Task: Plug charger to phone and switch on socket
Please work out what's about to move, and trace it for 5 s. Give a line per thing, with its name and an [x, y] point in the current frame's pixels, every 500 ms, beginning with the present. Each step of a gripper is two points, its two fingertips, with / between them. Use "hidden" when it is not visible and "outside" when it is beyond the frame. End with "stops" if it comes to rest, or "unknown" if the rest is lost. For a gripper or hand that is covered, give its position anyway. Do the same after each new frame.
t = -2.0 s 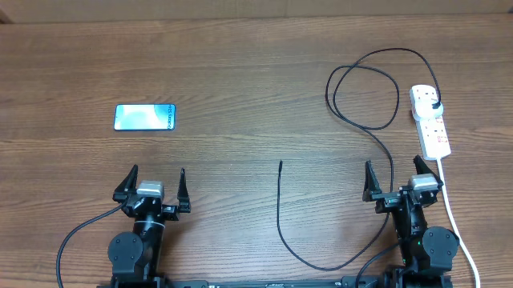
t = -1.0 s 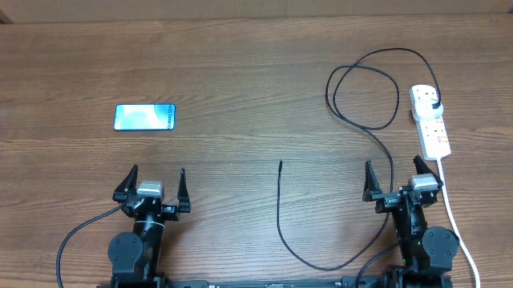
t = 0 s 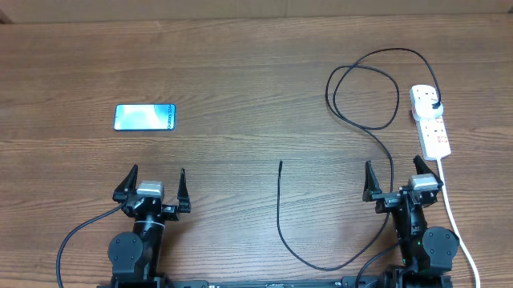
robot's left gripper: [138, 167]/[182, 170] [138, 167]/[182, 170] [138, 167]/[182, 170] [138, 167]/[182, 170] [117, 161]/[166, 161] [102, 126]/[151, 119] [110, 128]/[154, 115] [82, 109]/[123, 80] [94, 105]/[133, 78] [104, 132]/[122, 93] [108, 124]/[118, 82]

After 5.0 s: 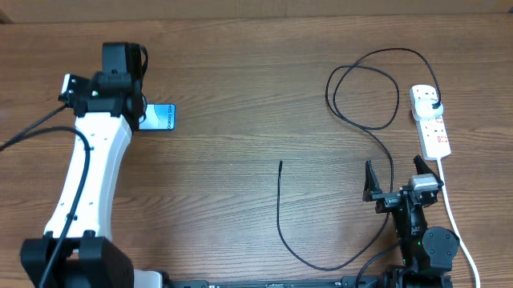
robot's left gripper: [108, 126]/[118, 84] [114, 113]/[123, 74] [132, 122]/[133, 84] [140, 131]/[141, 97] [142, 131]/[142, 98] [141, 128]/[139, 94] [137, 133]/[135, 99] [141, 134]/[138, 102] stops

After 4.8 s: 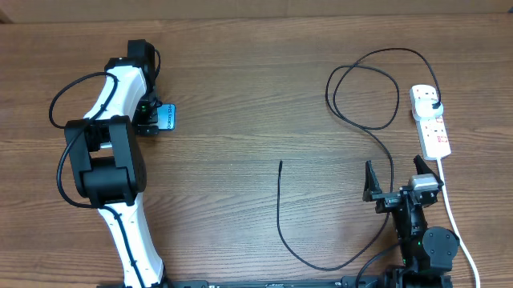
robot's left gripper: [144, 135]/[142, 103] [144, 137]/[142, 105] [145, 138]/[142, 106] [145, 142]/[143, 111] [146, 141]/[144, 110] [150, 140]/[148, 110] stops

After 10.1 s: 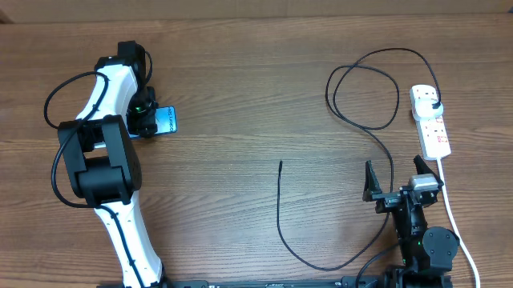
blue-screen smartphone: [146, 122] [146, 122] [146, 121] [147, 115] [149, 105] [153, 96] [171, 88] [187, 81] [198, 77] [210, 74] [223, 72]
robot's left gripper: [148, 136]/[146, 113] [148, 136]/[146, 113] [147, 134]/[147, 112] [146, 130]/[146, 108] [144, 120]/[145, 97] [150, 108]/[155, 85] [163, 97]/[172, 74] [179, 89]/[192, 67] [194, 82]/[207, 62] [211, 79]/[224, 58] [222, 77]/[234, 55]

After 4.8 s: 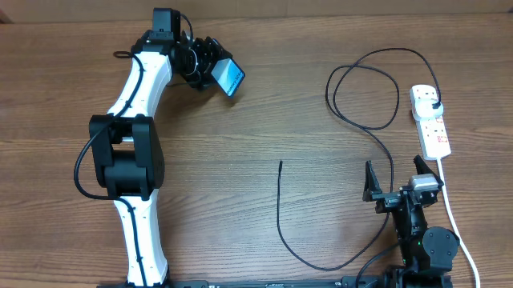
blue-screen smartphone: [218, 72] [230, 72] [241, 71] [248, 72] [251, 72] [254, 73] stops
robot's left gripper: [218, 77]/[231, 56] [229, 77]/[238, 54] [242, 79]/[249, 53] [247, 80]/[253, 53] [250, 82]/[255, 54] stops

